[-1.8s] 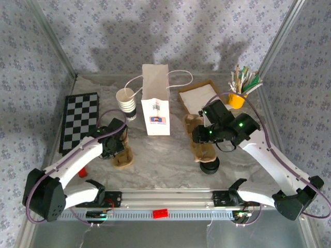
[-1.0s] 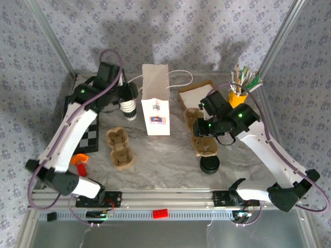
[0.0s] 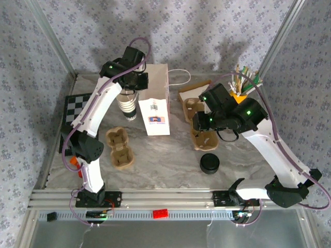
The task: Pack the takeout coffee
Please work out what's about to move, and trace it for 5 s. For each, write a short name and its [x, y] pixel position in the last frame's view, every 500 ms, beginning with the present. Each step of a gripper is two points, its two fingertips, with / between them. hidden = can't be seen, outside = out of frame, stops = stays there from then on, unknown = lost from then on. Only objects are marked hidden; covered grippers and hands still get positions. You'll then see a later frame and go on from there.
white paper bag: [155, 100] [155, 110] [161, 123] [165, 128] stops
brown pulp cup carrier: [201, 124] [194, 119] [190, 112] [181, 107] [171, 104] [166, 103] [162, 104] [159, 105] [162, 109] [164, 113] [165, 113]
white napkin: [199, 99] [200, 100] hidden [206, 102] stops
robot's left gripper: [141, 85]/[142, 85] [142, 92]/[142, 92] [145, 107]/[146, 107] [148, 112]/[154, 109] [150, 113]/[151, 112] [149, 114]/[150, 114] [145, 114]/[145, 114] stops
robot's right gripper: [196, 124]/[202, 123] [190, 118]/[195, 118] [186, 111]/[191, 111] [177, 107]/[182, 107] [166, 101]/[171, 102] [165, 102]/[169, 102] [158, 104]/[163, 104] [155, 103]/[159, 103] [159, 107]/[163, 108] [161, 110]/[165, 111] [163, 112]/[167, 113]

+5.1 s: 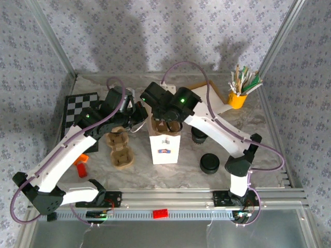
white paper bag: [163, 127] [163, 126] [162, 125] [161, 125] [161, 125] [160, 125] [161, 124] [160, 125] [158, 125] [156, 125] [154, 125]
brown pulp cup carrier: [165, 113] [164, 107] [163, 110] [161, 113] [161, 117] [160, 118] [160, 117] [159, 115] [157, 115] [155, 116] [154, 116]
robot's left gripper: [145, 113]/[145, 113] [146, 114]/[146, 113] [144, 113]/[144, 113] [143, 112]/[143, 112] [143, 112]/[143, 112] [141, 114]/[143, 113] [144, 114]/[144, 114] [143, 114]/[143, 114] [141, 115]/[141, 115] [139, 114]/[139, 114] [138, 115]/[140, 114]
robot's right gripper: [161, 111]/[166, 112] [161, 105]/[166, 105] [159, 105]/[163, 105] [159, 112]/[163, 112] [156, 116]/[162, 115] [155, 118]/[161, 118] [154, 117]/[159, 116] [153, 112]/[156, 112] [157, 118]/[157, 118] [153, 115]/[153, 115] [149, 112]/[149, 112]

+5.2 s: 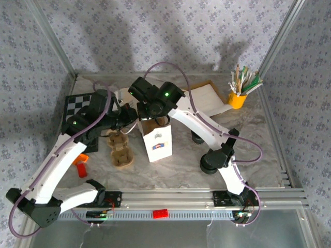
brown pulp cup carrier: [153, 116] [153, 116] [153, 117] [153, 117] [153, 119] [153, 123] stops
robot's right gripper: [148, 114]/[148, 114] [145, 117]/[146, 117] [151, 117]/[151, 117] [150, 117]/[150, 117] [153, 116]/[153, 116] [154, 121]/[155, 121] [154, 125]/[154, 125] [155, 123]/[155, 123] [154, 124]/[154, 124] [151, 118]/[151, 118] [152, 121]/[152, 121]

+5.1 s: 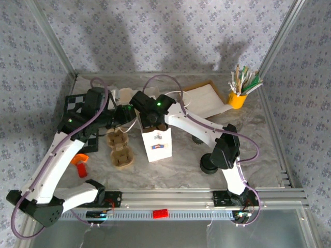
robot's left gripper: [128, 116]/[134, 113] [114, 107]/[123, 104] [120, 100]/[129, 97] [128, 101]/[128, 101] [128, 101]/[129, 101] [125, 103]/[125, 103] [122, 105]/[122, 105] [119, 106]/[119, 106] stops
robot's right gripper: [152, 121]/[152, 121] [152, 123]/[152, 122] [152, 122]/[152, 122] [150, 117]/[150, 117] [150, 118]/[150, 118] [149, 118]/[149, 118] [151, 122]/[151, 122] [149, 119]/[149, 119] [149, 118]/[149, 118] [149, 115]/[150, 115] [150, 114]/[150, 114]

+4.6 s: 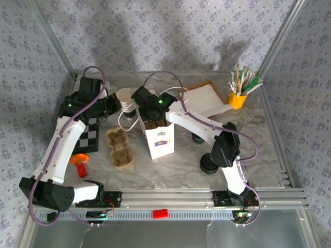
robot's left gripper: [119, 106]/[119, 106] [116, 107]/[116, 107] [118, 113]/[121, 112] [124, 112]/[132, 109] [127, 111]/[133, 109] [130, 108]/[137, 106] [129, 107]/[138, 103] [138, 105]/[138, 105] [140, 105]/[140, 105] [140, 106]/[140, 106] [137, 108]/[137, 107]
robot's right gripper: [150, 114]/[150, 114] [150, 114]/[150, 114] [150, 116]/[151, 115] [152, 117]/[152, 117] [151, 113]/[151, 113] [151, 110]/[151, 110] [152, 110]/[152, 110] [153, 108]/[153, 108] [154, 102]/[154, 102] [155, 107]/[155, 107] [157, 110]/[158, 110]

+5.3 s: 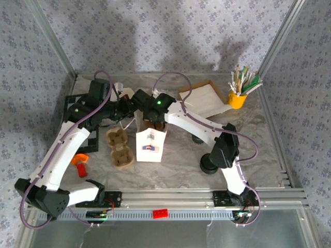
robot's right gripper: [157, 115]/[157, 115] [158, 116]/[158, 116] [158, 117]/[158, 117] [157, 118]/[157, 118] [155, 120]/[155, 120] [155, 119]/[155, 119] [155, 120]/[155, 120] [151, 114]/[152, 114] [150, 112]/[150, 112] [153, 111]/[153, 111] [154, 111]/[155, 111]

